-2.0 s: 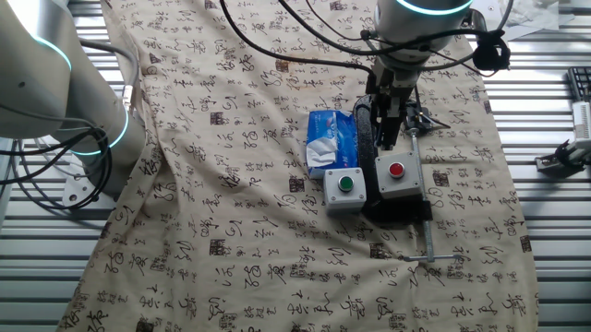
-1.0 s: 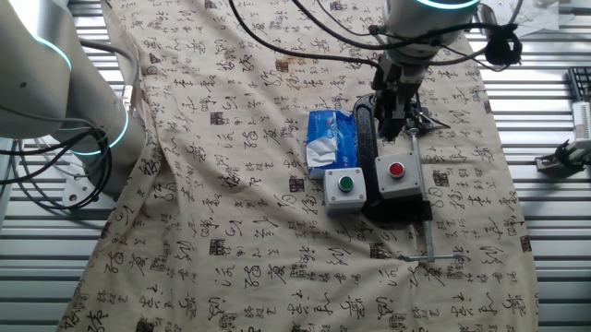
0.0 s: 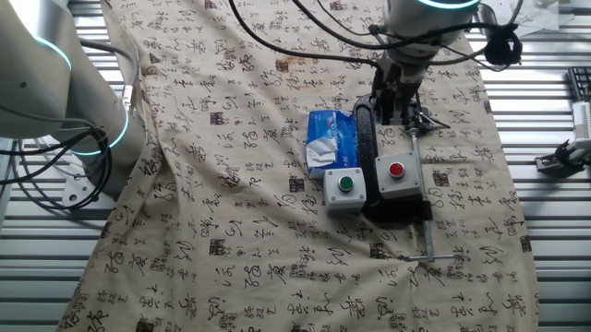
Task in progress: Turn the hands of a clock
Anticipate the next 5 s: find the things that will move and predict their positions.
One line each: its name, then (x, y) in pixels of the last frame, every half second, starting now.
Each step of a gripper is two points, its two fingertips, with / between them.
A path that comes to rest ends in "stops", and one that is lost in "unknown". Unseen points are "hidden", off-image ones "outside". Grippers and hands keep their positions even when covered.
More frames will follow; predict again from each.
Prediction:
gripper: (380, 118)/(380, 118) (388, 113)/(388, 113) (399, 95)/(399, 95) (402, 85)/(402, 85) (409, 75)/(409, 75) (413, 70)/(413, 70) (410, 72)/(410, 72) (407, 73)/(407, 73) stops

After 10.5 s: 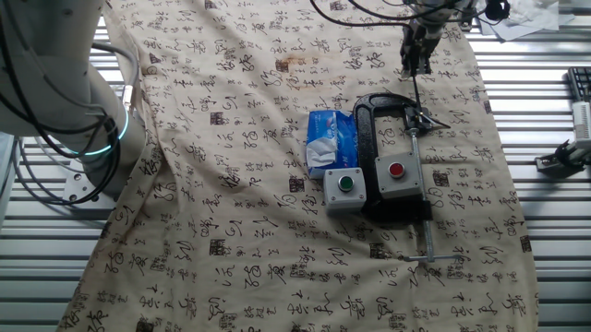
long black clock hand: (417, 94) (417, 94) (418, 93) (419, 93) (420, 93) (422, 93) (424, 94) (427, 94) (430, 95) (433, 97) (435, 99)
gripper: (404, 74)/(404, 74) (405, 75)/(405, 75) (406, 76)/(406, 76) (408, 76)/(408, 76) (411, 76)/(411, 76) (414, 76)/(414, 76) (419, 77)/(419, 77) (423, 79)/(423, 79) (427, 81)/(427, 81) (433, 84)/(433, 84) (436, 89)/(436, 89)

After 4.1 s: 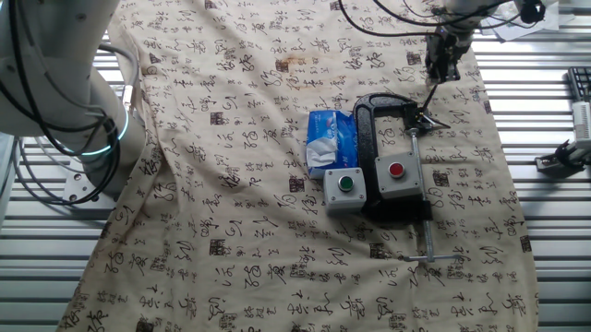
long black clock hand: (430, 95) (433, 97) (436, 100) (437, 103) (439, 105) (441, 107) (442, 110) (443, 112) (444, 116) stops
gripper: (429, 81)/(429, 81) (434, 85)/(434, 85) (437, 89)/(437, 89) (440, 94)/(440, 94) (443, 96)/(443, 96) (447, 98)/(447, 98) (448, 103)/(448, 103) (448, 106)/(448, 106) (449, 111)/(449, 111) (449, 114)/(449, 114) (449, 116)/(449, 116)

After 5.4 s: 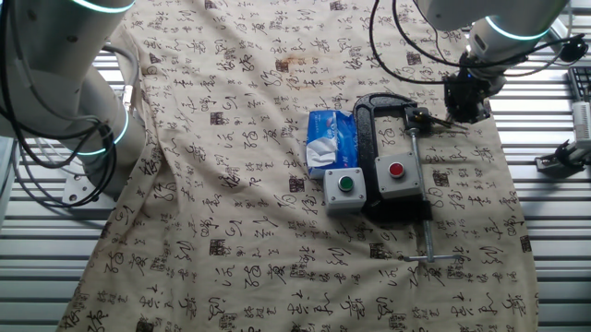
long black clock hand: (445, 123) (445, 125) (445, 126) (444, 127) (443, 129) (443, 131) (441, 133) (439, 136) (437, 138) (433, 139) (432, 139)
gripper: (450, 118)/(450, 118) (454, 122)/(454, 122) (454, 124)/(454, 124) (454, 127)/(454, 127) (454, 129)/(454, 129) (452, 132)/(452, 132) (449, 134)/(449, 134) (445, 138)/(445, 138) (442, 140)/(442, 140) (437, 143)/(437, 143) (436, 143)/(436, 143)

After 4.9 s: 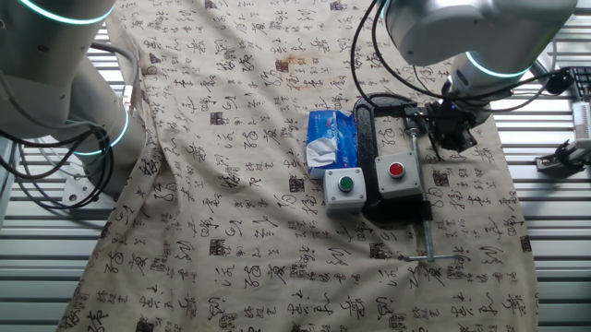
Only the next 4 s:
gripper: (436, 143)/(436, 143) (433, 145)/(433, 145) (428, 146)/(428, 146) (428, 146)/(428, 146) (431, 145)/(431, 145) (447, 138)/(447, 138) (448, 121)/(448, 121) (441, 96)/(441, 96) (410, 78)/(410, 78)

